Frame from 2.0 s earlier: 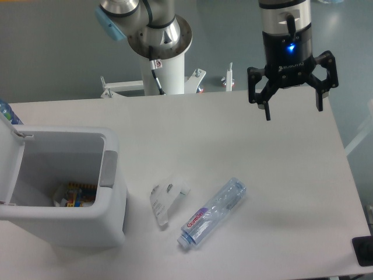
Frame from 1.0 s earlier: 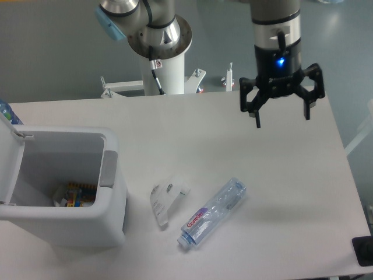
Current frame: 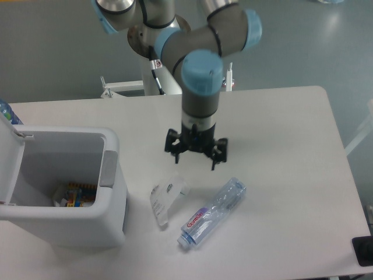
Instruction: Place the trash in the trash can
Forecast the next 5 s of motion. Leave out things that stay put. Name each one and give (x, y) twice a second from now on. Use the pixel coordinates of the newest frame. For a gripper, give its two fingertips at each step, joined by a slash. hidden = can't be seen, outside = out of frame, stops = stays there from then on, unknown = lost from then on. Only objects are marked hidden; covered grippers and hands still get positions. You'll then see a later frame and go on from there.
white plastic wrapper: (167, 199) (167, 199) (167, 199) (166, 198) (173, 196) (180, 193) (141, 177) (84, 176) (85, 192) (85, 184) (81, 186)
gripper: (210, 168)/(177, 161) (193, 183)/(162, 175) (188, 184)/(176, 181) (179, 182)/(179, 182) (177, 167)/(177, 167) (193, 162)/(193, 162) (154, 135)/(154, 135) (81, 126)/(64, 120) (100, 121)/(49, 103) (189, 183)/(142, 179) (212, 217)/(173, 209)

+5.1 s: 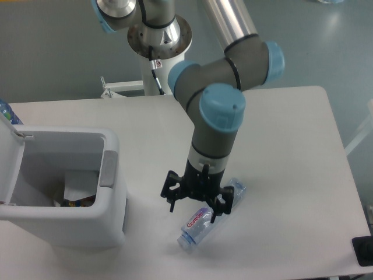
clear plastic bottle: (213, 213) (213, 213) (213, 213) (213, 213) (213, 213) (212, 212) (212, 211) (216, 209) (220, 209) (197, 204) (135, 178)
gripper: (210, 219)/(173, 209) (219, 228)/(187, 213) (212, 238)/(184, 220) (210, 241)/(183, 224) (208, 241)/(184, 227) (205, 240)/(185, 228) (203, 238)/(187, 229) (209, 240)/(191, 232) (229, 234)/(204, 228) (216, 226)/(184, 223) (150, 187)/(113, 182)

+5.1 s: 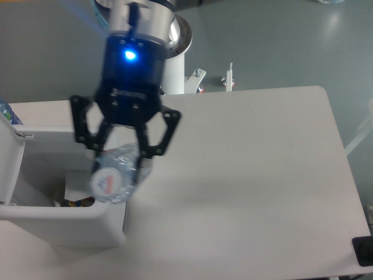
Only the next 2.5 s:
clear plastic bottle: (121, 172) (59, 175) (63, 179) (95, 178) stops
gripper: (134, 182)/(97, 177) (48, 191)/(15, 181) (45, 200)/(12, 188) (85, 199)/(34, 183) (206, 185)/(152, 187) (278, 160)/(229, 170)

